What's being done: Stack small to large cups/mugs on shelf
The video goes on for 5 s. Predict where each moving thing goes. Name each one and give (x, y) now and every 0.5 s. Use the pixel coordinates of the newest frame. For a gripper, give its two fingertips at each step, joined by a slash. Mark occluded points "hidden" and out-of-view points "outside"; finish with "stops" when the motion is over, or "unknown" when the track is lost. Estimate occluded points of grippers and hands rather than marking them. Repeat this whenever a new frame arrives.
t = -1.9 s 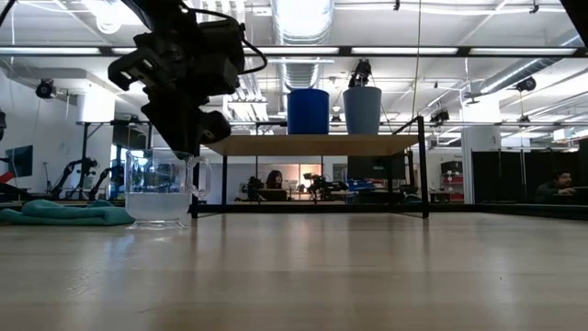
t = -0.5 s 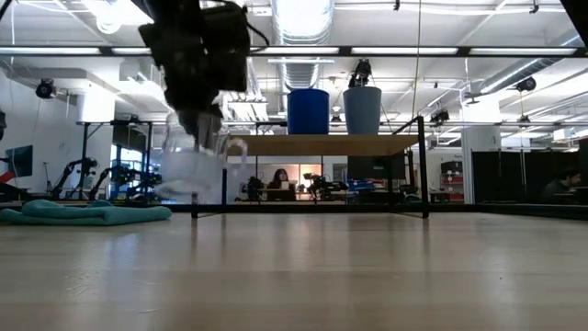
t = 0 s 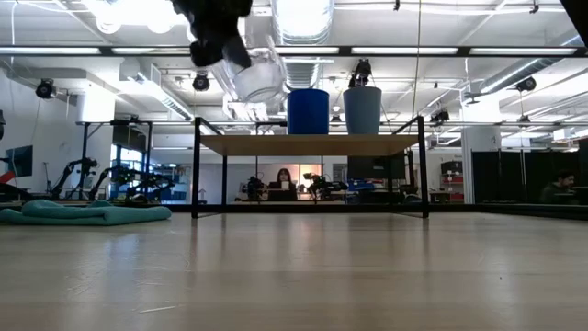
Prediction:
clear glass mug: (252, 73) (250, 75) (248, 90) (245, 106) (244, 111) stops
robot's left gripper: (250, 61)/(250, 61) (243, 55)/(243, 55) (237, 76)/(237, 76) (235, 96)/(235, 96) (235, 97)/(235, 97) (235, 99)/(235, 99) (234, 99)/(234, 99) (231, 100)/(231, 100) (231, 100)/(231, 100) (236, 96)/(240, 95) (244, 77)/(248, 76)

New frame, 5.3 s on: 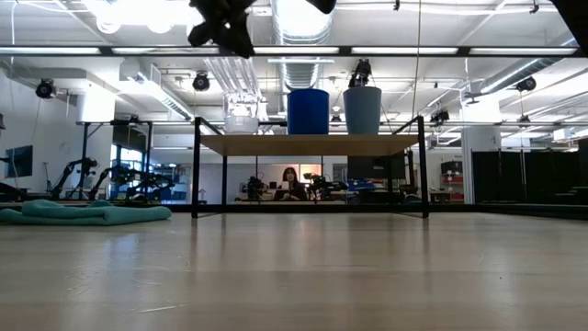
robot's left gripper: (247, 53)/(251, 51) outside outside outside outside outside outside outside (132, 5)/(134, 0) (108, 22)/(110, 17) (119, 59)/(122, 54)

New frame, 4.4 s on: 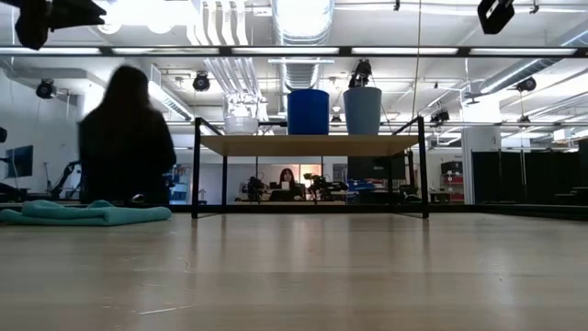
robot's left gripper: (112, 18)/(114, 12) (114, 54)/(117, 49) (130, 95)/(133, 91) (154, 109)/(156, 105) (156, 107)/(157, 103) (157, 102)/(156, 97) (158, 96)/(157, 91) (159, 125)/(158, 120) (159, 124)/(158, 119) (159, 115)/(157, 110) (156, 91)/(154, 86)
robot's right gripper: outside outside (452, 39)/(450, 42) (450, 54)/(448, 57) (449, 68)/(447, 71) (450, 68)/(448, 71) (449, 72)/(448, 75) (446, 87)/(444, 90) stops

